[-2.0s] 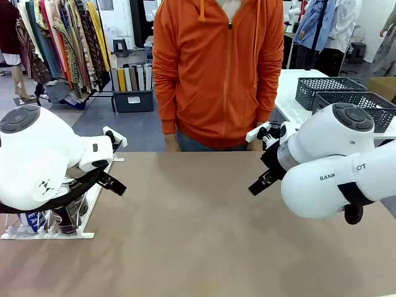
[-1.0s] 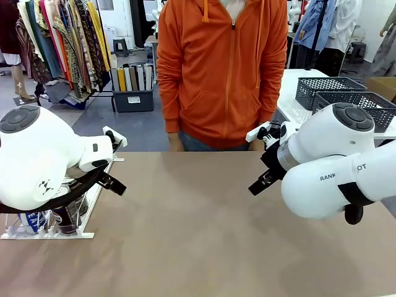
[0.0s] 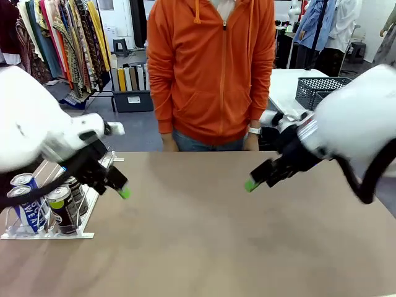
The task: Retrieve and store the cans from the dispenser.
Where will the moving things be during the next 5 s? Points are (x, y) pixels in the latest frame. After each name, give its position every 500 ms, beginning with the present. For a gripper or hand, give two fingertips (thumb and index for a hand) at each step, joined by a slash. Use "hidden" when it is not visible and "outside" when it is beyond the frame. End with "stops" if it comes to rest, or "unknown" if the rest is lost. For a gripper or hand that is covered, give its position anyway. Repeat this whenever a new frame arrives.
dark gray perforated basket: (356, 112) (356, 112) (356, 112) (366, 122) (335, 161) (323, 189) stops
hand on the left: (178, 156)/(173, 163) (209, 159)/(205, 167) (321, 107)/(325, 116) (327, 108)/(340, 119) (290, 127)/(292, 141) (275, 143)/(272, 160) (204, 148)/(201, 158) (165, 155)/(160, 163) (166, 156)/(161, 164) stops
hand on the right: (244, 152)/(248, 160) (255, 136)/(256, 142) (314, 87)/(312, 95) (330, 93)/(330, 101) (324, 123)/(334, 127) (324, 147)/(329, 146) (262, 149)/(267, 153) (234, 152)/(238, 160) (233, 153)/(237, 160) (236, 152)/(240, 159) (238, 152)/(243, 159)
robot's left gripper: (125, 194)/(104, 191) outside outside outside outside outside (11, 171)/outside (26, 195)/outside (35, 200)/outside (38, 200)/(6, 206) (34, 201)/(13, 205)
robot's right gripper: (266, 185)/(245, 186) (382, 114)/(393, 84) outside outside outside outside stops

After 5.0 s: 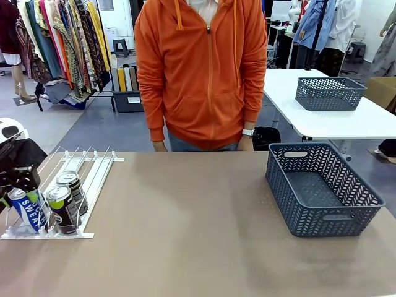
blue Pocari Sweat can: (28, 210) (28, 210) (9, 178) (0, 132) (23, 131) (66, 139) (168, 180) (203, 215) stops
blue Pocari Sweat can: (30, 196) (30, 196) (22, 206) (20, 212) stops
hand on the left: (168, 158)/(163, 166) (176, 158)/(171, 166) (188, 155)/(184, 163) (197, 151)/(193, 159) (190, 151)/(185, 159) (183, 152)/(179, 160) (181, 154)/(176, 162) outside outside outside outside
hand on the right: (238, 152)/(243, 159) (239, 152)/(244, 159) (261, 153)/(265, 160) (267, 155)/(271, 163) (268, 150)/(272, 157) (264, 147)/(269, 154) (248, 152)/(252, 160) stops
robot's left gripper: (34, 201)/(13, 205) (33, 201)/(12, 204) (6, 166)/outside outside outside (61, 122)/(42, 126) (189, 172)/(171, 169) (211, 210)/(194, 204) (212, 211)/(196, 204) (214, 207)/(191, 197) (208, 158)/(177, 152)

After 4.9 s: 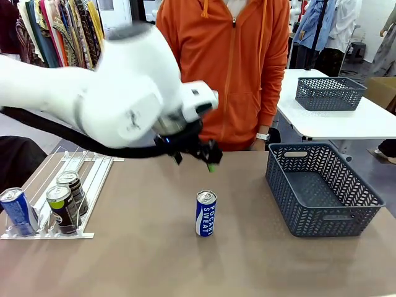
blue Pocari Sweat can: (205, 213) (205, 213) (205, 213) (265, 159) (294, 165) (311, 168) stops
hand on the left: outside (189, 143)/(186, 155) (219, 192)/(196, 211) (260, 140)/(264, 158) (292, 151)/(300, 167) (281, 144)/(286, 155) (223, 139)/(222, 146) (195, 148)/(192, 155) (198, 149)/(194, 157) (191, 150)/(186, 159) (173, 152)/(169, 160)
hand on the right: (250, 153)/(254, 160) (251, 152)/(256, 159) (252, 149)/(257, 151) (253, 148)/(258, 152) (259, 148)/(263, 153) (267, 149)/(271, 154) (271, 151)/(275, 158) (271, 152)/(276, 160) (272, 151)/(277, 159) (266, 151)/(270, 159) (247, 154)/(251, 162)
robot's left gripper: (212, 171)/(182, 163) (128, 106)/(105, 119) outside outside outside outside outside (20, 183)/outside (22, 191)/outside (32, 200)/outside (33, 205)/outside

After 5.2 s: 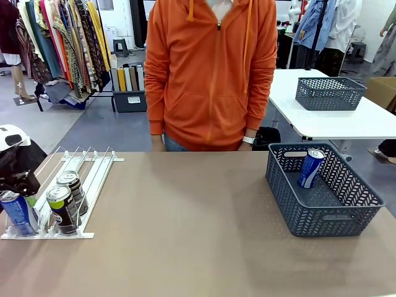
blue Pocari Sweat can: (20, 212) (18, 213) (12, 202) (3, 182) (1, 170) (28, 156) (106, 149) (193, 188) (197, 197) (198, 199) (199, 202)
hand on the left: (165, 153)/(161, 161) (166, 153)/(161, 161) (173, 153)/(168, 161) (176, 153)/(171, 161) (178, 154)/(173, 162) (179, 154)/(174, 162) (179, 154)/(174, 162) outside outside outside outside
hand on the right: (238, 156)/(242, 163) (240, 154)/(245, 162) (244, 154)/(248, 161) (246, 154)/(250, 161) (248, 154)/(252, 161) (249, 154)/(253, 161) (249, 154)/(253, 161) (248, 153)/(252, 161) (246, 154)/(250, 161) stops
robot's left gripper: (32, 205)/outside (27, 207)/(6, 209) (25, 202)/(3, 205) outside outside outside (106, 137)/(90, 144) (202, 185)/(185, 180) (205, 199)/(190, 191) (206, 205)/(191, 197) (210, 202)/(187, 189)

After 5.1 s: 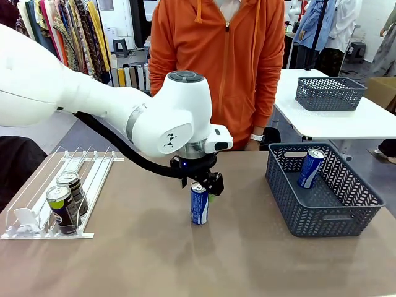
blue Pocari Sweat can: (199, 202) (199, 202) (199, 202) (241, 179) (293, 150) (293, 166) stops
hand on the left: outside (200, 129)/(200, 139) (208, 173)/(193, 186) (249, 162)/(242, 173) (298, 135)/(304, 144) (297, 148)/(304, 158) (231, 130)/(225, 134) (201, 148)/(198, 155) (203, 149)/(199, 157) (225, 146)/(223, 154) (262, 145)/(263, 161)
hand on the right: (244, 154)/(249, 161) (245, 154)/(249, 161) (248, 152)/(252, 159) (250, 150)/(255, 156) (253, 148)/(258, 154) (260, 148)/(265, 154) (272, 153)/(277, 161) (275, 155)/(279, 162) (275, 153)/(279, 161) (279, 146)/(287, 152) (302, 145)/(316, 148)
robot's left gripper: (211, 199)/(186, 185) (192, 163)/(163, 155) (80, 123)/(60, 135) outside outside outside outside (21, 138)/(7, 161) (58, 171)/(31, 177) (71, 186)/(42, 183) (71, 201)/(42, 197)

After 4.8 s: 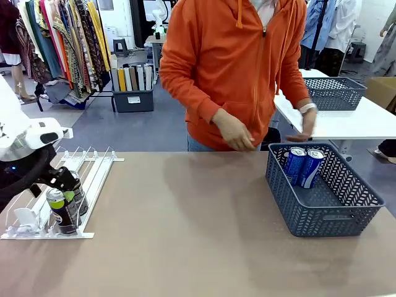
dark gray perforated basket: (323, 189) (323, 189) (326, 179) (342, 138) (345, 114) (353, 113) stops
blue Pocari Sweat can: (311, 168) (311, 168) (309, 160) (320, 128) (323, 110) (334, 107) stops
blue Pocari Sweat can: (293, 167) (293, 167) (293, 158) (312, 129) (322, 113) (332, 110) stops
black can with lime-green band: (63, 210) (63, 210) (63, 210) (62, 210) (59, 206) (42, 179) (28, 144) (58, 144) (87, 143) (188, 168) (210, 185)
black and silver can: (73, 194) (73, 194) (73, 194) (74, 193) (74, 194) (71, 199) (63, 210) stops
hand on the left: (253, 140)/(255, 149) (275, 152)/(274, 180) (275, 144)/(279, 170) (309, 122)/(320, 136) (329, 108)/(339, 115) (320, 113)/(322, 125) (230, 152)/(224, 160) (213, 153)/(208, 161) (196, 154)/(191, 162) outside outside
hand on the right: (286, 138)/(300, 142) (325, 157)/(339, 157) (316, 142)/(335, 146) (307, 111)/(325, 111) (303, 96)/(314, 94) (301, 106)/(309, 105) (260, 148)/(265, 151) (262, 150)/(266, 155) (264, 152)/(268, 159) (257, 150)/(261, 157) (254, 140)/(256, 146)
robot's left gripper: (69, 197)/(40, 193) (74, 203)/(44, 200) (77, 202)/(48, 200) (74, 202)/(55, 202) (73, 201)/(54, 200) (48, 167)/(27, 168) (17, 125)/outside (22, 128)/(3, 136) (75, 128)/(57, 134) (207, 162)/(188, 160) (227, 188)/(209, 180)

